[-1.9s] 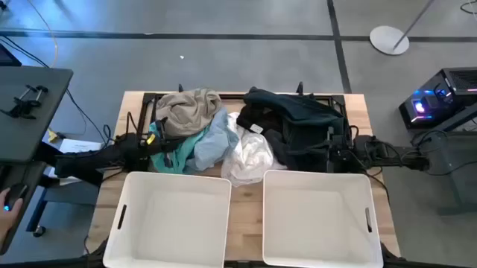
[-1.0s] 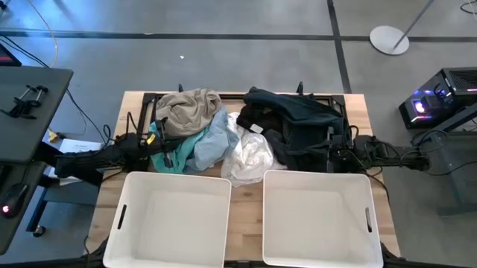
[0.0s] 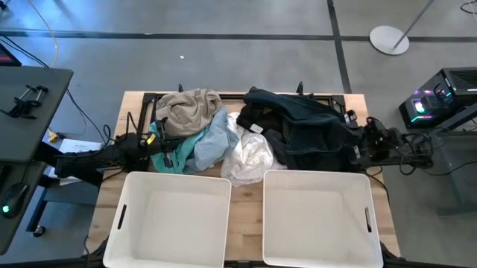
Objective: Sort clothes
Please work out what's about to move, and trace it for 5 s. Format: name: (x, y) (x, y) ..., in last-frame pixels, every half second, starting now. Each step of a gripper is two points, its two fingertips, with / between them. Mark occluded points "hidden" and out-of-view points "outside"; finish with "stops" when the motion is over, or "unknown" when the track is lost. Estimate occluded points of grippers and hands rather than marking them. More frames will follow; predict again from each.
dark green sweater: (302, 121) (302, 121) (302, 121) (302, 121) (302, 121) (302, 121) (302, 122) (302, 109) (307, 48) (303, 124) (302, 129)
robot's right gripper: (337, 125)/(337, 125) (315, 101)/(315, 101) (291, 106)/(295, 102) (294, 119)/(303, 112) (293, 125)/(302, 115) (297, 129)/(303, 120) (306, 130)/(307, 129) (316, 82)/(316, 82) (362, 14)/(362, 14) (307, 99)/(307, 99) (299, 131)/(301, 130)

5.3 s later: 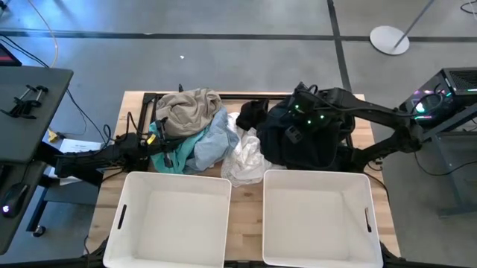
dark green sweater: (302, 132) (302, 132) (302, 132) (303, 134) (304, 135) (304, 136) (305, 136) (304, 139) (301, 130) (305, 76) (332, 130)
robot's right gripper: (293, 136)/(299, 131) (294, 113)/(302, 105) (308, 105)/(322, 98) (313, 131)/(328, 122) (311, 136)/(322, 129) (315, 113)/(327, 107) (315, 132)/(331, 125) (309, 142)/(318, 138) (305, 117)/(306, 117) (346, 44)/(346, 43) (397, 75)/(393, 71)

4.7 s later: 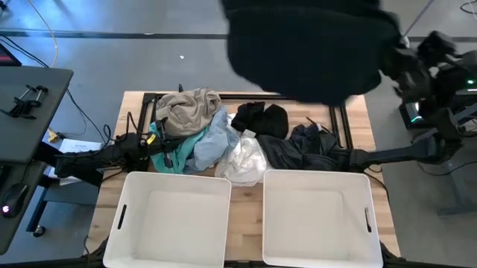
dark green sweater: (309, 45) (347, 186) (304, 177) (310, 206) (315, 230) (315, 223) stops
robot's right gripper: (381, 40)/(380, 38) (365, 127)/(362, 123) (310, 170)/(309, 167) (322, 210)/(321, 207) (311, 217)/(312, 215) (306, 202)/(311, 197) (311, 201)/(314, 197) (307, 224)/(307, 224) (310, 215)/(310, 215) (289, 177)/(289, 177) (276, 132)/(276, 132)

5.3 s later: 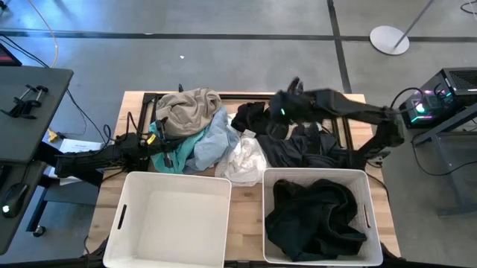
robot's left gripper: (187, 139)/(187, 139) (187, 139)/(187, 139) (187, 139)/(187, 139) (186, 139)/(186, 139) (172, 123)/(172, 123) (181, 101)/(185, 105) (190, 111)/(199, 120) (186, 112)/(195, 122) (185, 124)/(192, 134) (174, 135)/(179, 148) (177, 125)/(182, 137)
robot's right gripper: (272, 116)/(273, 115) (261, 128)/(268, 120) (261, 123)/(268, 115) (260, 128)/(266, 119) (258, 128)/(264, 118) (258, 128)/(263, 118) (258, 128)/(263, 118) (255, 130)/(260, 120) stops

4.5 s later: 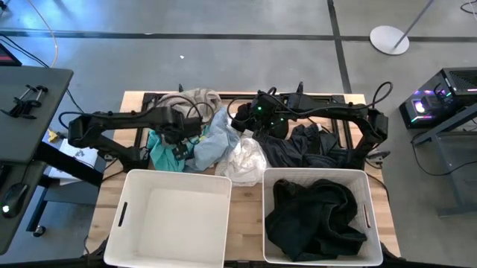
beige garment: (188, 112) (187, 110) (187, 108) (188, 104) (192, 102) (202, 119) (212, 136) (213, 137) (212, 138) (212, 138) (205, 129)
turquoise garment: (174, 149) (174, 147) (174, 144) (170, 138) (162, 129) (171, 139) (180, 150) stops
robot's left gripper: (174, 135)/(179, 148) (177, 125)/(182, 137) (175, 128)/(175, 129) (163, 86)/(163, 86) (158, 95)/(158, 96) (178, 125)/(180, 128) (167, 111)/(174, 122) (186, 117)/(190, 132) (206, 121)/(206, 136) (204, 127)/(204, 136) (196, 104)/(196, 104)

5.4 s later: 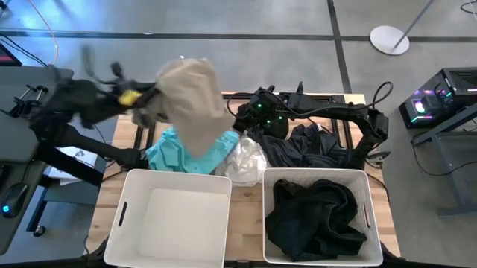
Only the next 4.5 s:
beige garment: (189, 102) (142, 188) (187, 195) (173, 205) (173, 216) (173, 219) (174, 223) stops
robot's left gripper: (161, 85)/(161, 85) (143, 154)/(143, 154) (176, 196)/(176, 196) (168, 201)/(168, 201) (170, 227)/(170, 227) (167, 238)/(167, 240) (165, 232)/(164, 236) (183, 179)/(182, 185) (183, 140)/(186, 145) (186, 141)/(188, 146)
robot's right gripper: (247, 130)/(251, 121) (245, 130)/(250, 121) (245, 130)/(250, 121) (245, 130)/(250, 121) (243, 129)/(248, 119) (243, 129)/(248, 119) (243, 129)/(248, 119) (243, 128)/(248, 118) (255, 123)/(262, 114) (253, 128)/(261, 120)

